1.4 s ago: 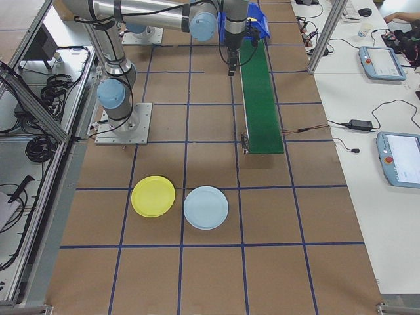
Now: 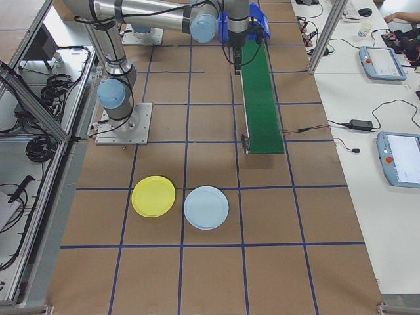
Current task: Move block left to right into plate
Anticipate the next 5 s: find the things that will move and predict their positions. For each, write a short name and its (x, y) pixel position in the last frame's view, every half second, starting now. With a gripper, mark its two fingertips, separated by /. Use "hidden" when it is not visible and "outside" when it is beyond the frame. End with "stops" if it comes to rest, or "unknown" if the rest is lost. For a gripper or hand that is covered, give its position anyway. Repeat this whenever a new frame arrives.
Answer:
purple block: hidden hidden hidden hidden hidden hidden (251, 41) (252, 45) (253, 49) (253, 53) (254, 57)
left gripper: (238, 75)/(238, 67) (237, 75)/(237, 68) (237, 76)/(237, 68) (237, 77)/(237, 69) (236, 77)/(236, 70) (236, 78)/(236, 70) (236, 79)/(236, 71) (236, 79)/(236, 71) (236, 80)/(236, 72) (237, 81)/(237, 73) (239, 91)/(240, 83)

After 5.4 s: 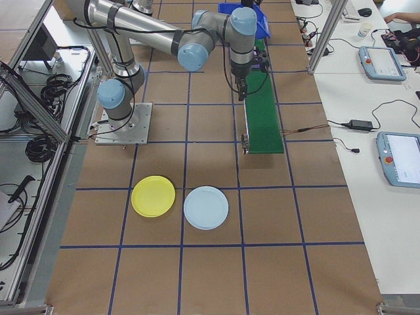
purple block: (254, 61) hidden hidden hidden hidden hidden hidden hidden hidden (259, 102) (260, 107)
yellow block: hidden (254, 17) (256, 20) (258, 23) (256, 31) (254, 40) (253, 46) (254, 50) (254, 53) (255, 57) (256, 60)
left gripper: (241, 100)/(242, 91) (253, 116)/(253, 106) (257, 121)/(257, 110) (260, 125)/(260, 113) (263, 124)/(262, 113) stops
right gripper: (249, 9)/(250, 3) (249, 17)/(251, 10) (251, 20)/(253, 13) (253, 23)/(255, 16) outside outside outside outside outside outside outside

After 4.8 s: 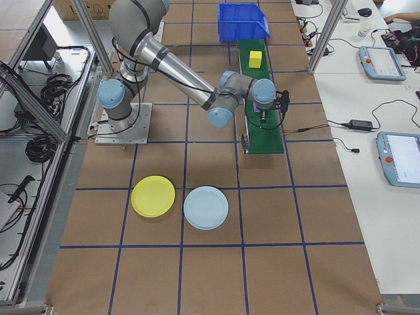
purple block: (260, 106) (261, 111) (263, 116) (261, 124) (251, 139) (241, 155) (212, 182) (206, 190) (201, 197) stops
yellow block: (255, 59) (256, 63) (257, 67) (257, 71) (258, 76) (259, 80) (259, 85) (260, 89) (260, 94) (261, 99) (262, 105)
left gripper: (263, 123)/(263, 110) (262, 125)/(263, 112) (261, 127)/(262, 115) (257, 133)/(260, 120) (246, 149)/(250, 136) (233, 165)/(241, 153) (204, 193)/(212, 178) (205, 195)/(211, 181) (208, 195)/(213, 182) (228, 174)/(231, 160) (256, 144)/(257, 130)

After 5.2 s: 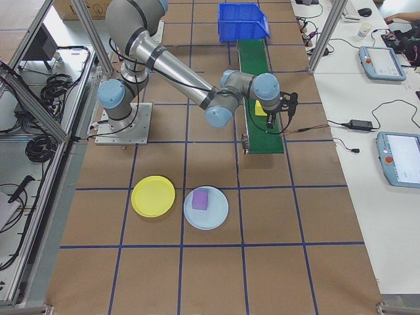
yellow block: (262, 108) (262, 112) (262, 117) (262, 122) (251, 134) (224, 156) (196, 172) (175, 180) (166, 184) (159, 186) (155, 188)
left gripper: (270, 129)/(270, 116) (270, 128)/(271, 115) (268, 130)/(268, 117) (264, 133)/(265, 120) (251, 143)/(251, 131) (224, 165)/(224, 152) (196, 181)/(197, 168) (173, 189)/(177, 176) (165, 192)/(170, 179) (163, 195)/(168, 182) (174, 187)/(179, 174)

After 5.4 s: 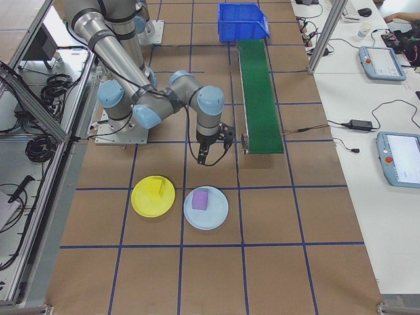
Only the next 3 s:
left gripper: (201, 164)/(205, 152) (226, 103)/(228, 94) (225, 75)/(226, 67) (221, 50)/(221, 43) stops

